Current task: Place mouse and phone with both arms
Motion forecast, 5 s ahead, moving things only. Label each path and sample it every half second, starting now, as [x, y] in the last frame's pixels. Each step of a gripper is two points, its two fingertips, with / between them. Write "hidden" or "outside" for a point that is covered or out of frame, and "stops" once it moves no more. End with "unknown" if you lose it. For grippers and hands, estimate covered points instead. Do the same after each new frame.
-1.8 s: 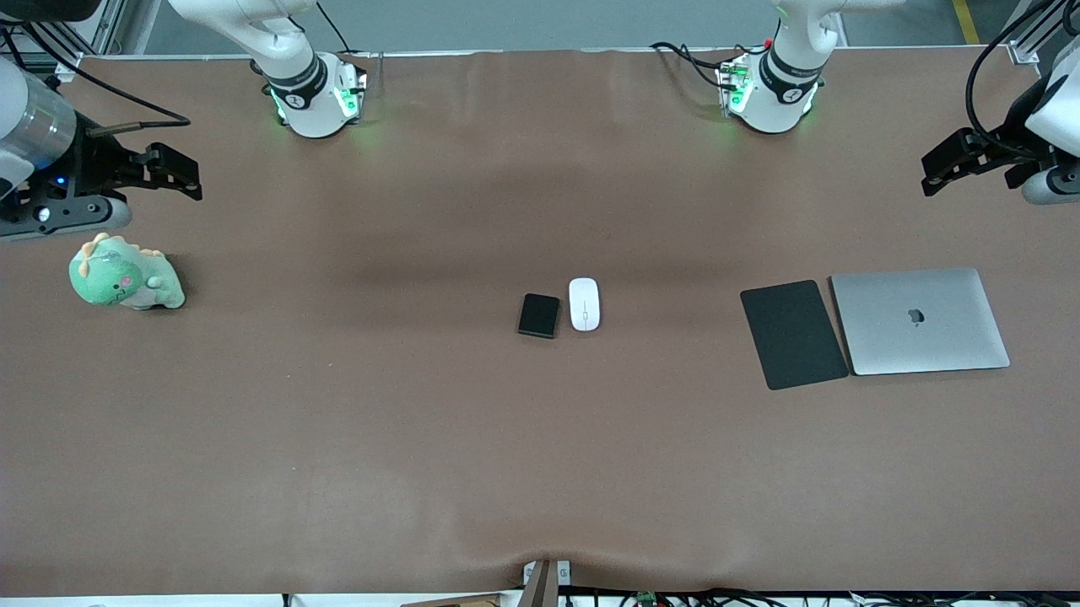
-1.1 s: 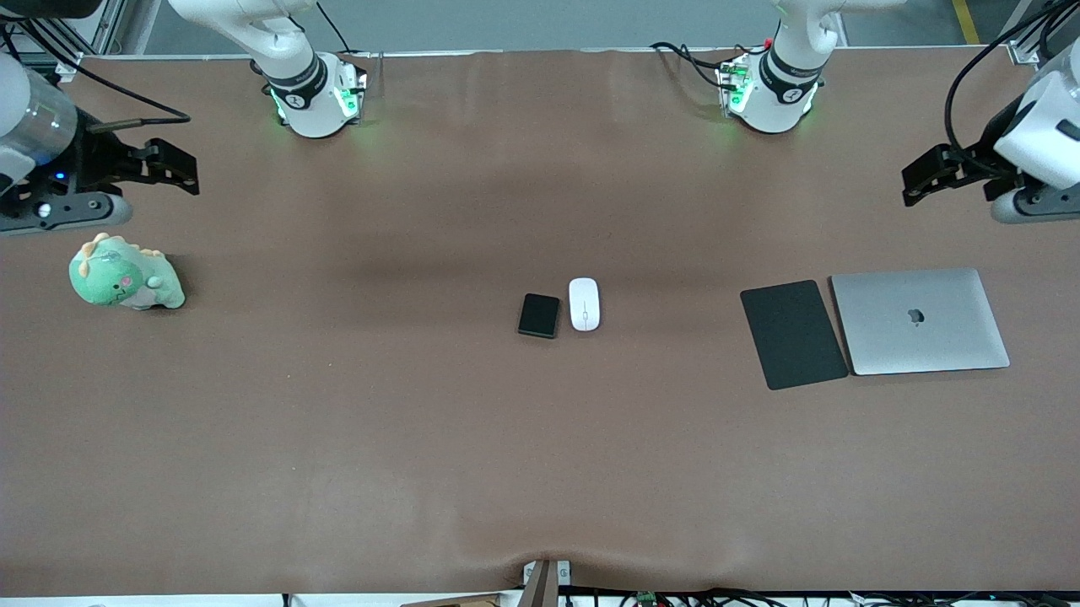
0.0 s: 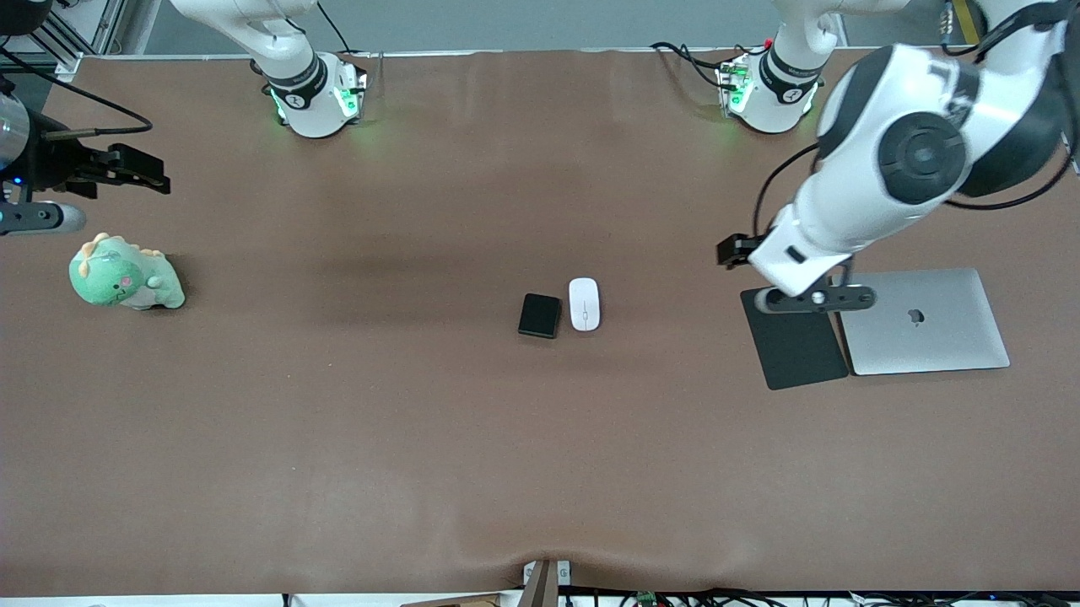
white computer mouse: [584, 303] [584, 303] [584, 303] hidden hidden hidden hidden hidden hidden hidden [761, 326]
robot's left gripper: [729, 264]/[790, 262] [651, 288]/[705, 279] [594, 304]/[641, 291] [573, 311]/[617, 302] [566, 305]/[609, 298] [568, 308]/[609, 305] [567, 310]/[604, 307] [573, 311]/[599, 309] [608, 320]/[637, 317] [689, 334]/[722, 331] [761, 339]/[793, 337]
robot's right gripper: [101, 193]/[168, 188] [142, 210]/[202, 202] [166, 230]/[223, 221] [196, 249]/[248, 240] [239, 279]/[284, 275] [316, 292]/[360, 287] [389, 289]/[434, 280] [410, 296]/[455, 293] [448, 303]/[492, 306] [499, 308]/[543, 311] [507, 323]/[551, 327]

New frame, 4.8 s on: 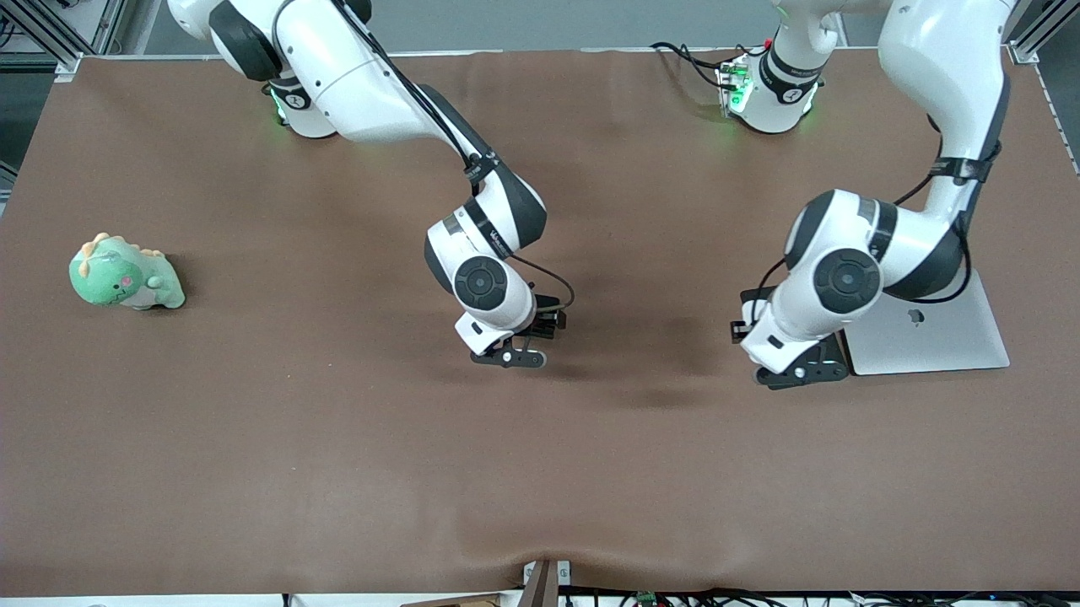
white computer mouse: [756, 324] [772, 330] [786, 336] [792, 341] stops
small black phone: [538, 315] [538, 315] [538, 315] [538, 315] [539, 315] [540, 315] [537, 317] [445, 327] [334, 321] [229, 334] [206, 333]
robot's left gripper: [745, 340]/[778, 338] [766, 343]/[797, 341] [775, 346]/[805, 345] [783, 349]/[811, 349] [781, 351]/[809, 350] [785, 350]/[813, 350] [784, 349]/[812, 349] [783, 348]/[813, 347] [782, 354]/[825, 353] [809, 353]/[859, 352] [893, 318]/[957, 309]
robot's right gripper: [508, 321]/[552, 324] [512, 320]/[555, 325] [514, 321]/[557, 326] [515, 322]/[558, 328] [522, 322]/[564, 327] [522, 325]/[559, 330] [520, 326]/[555, 330] [420, 339]/[459, 347] [311, 334]/[350, 336] [207, 350]/[246, 348] [187, 346]/[224, 347]

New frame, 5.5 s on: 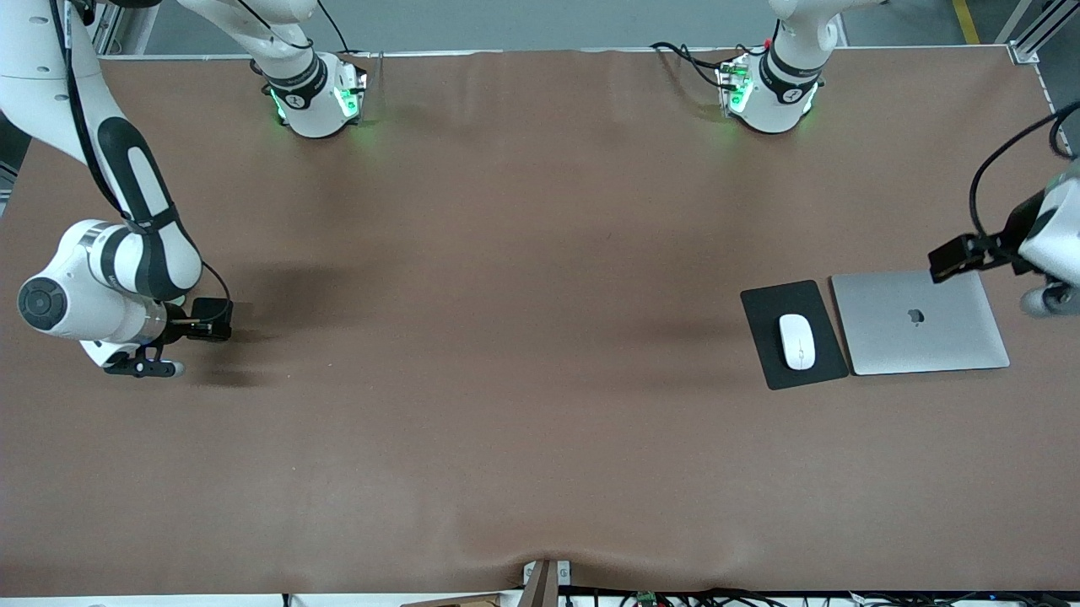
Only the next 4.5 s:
robot's left gripper: [934, 278]/[1009, 270] [943, 233]/[1024, 224] [943, 208]/[1027, 202] [948, 170]/[1032, 163] [957, 162]/[1041, 155] [958, 165]/[1042, 159] [953, 165]/[1035, 159] [943, 168]/[1024, 167] [946, 175]/[1025, 172] [942, 184]/[1018, 177]
robot's right gripper: [191, 330]/[225, 332] [192, 320]/[226, 322] [191, 318]/[223, 320] [182, 321]/[223, 324] [167, 339]/[213, 337] [112, 311]/[169, 307] [70, 247]/[136, 242] [78, 203]/[145, 206] stops

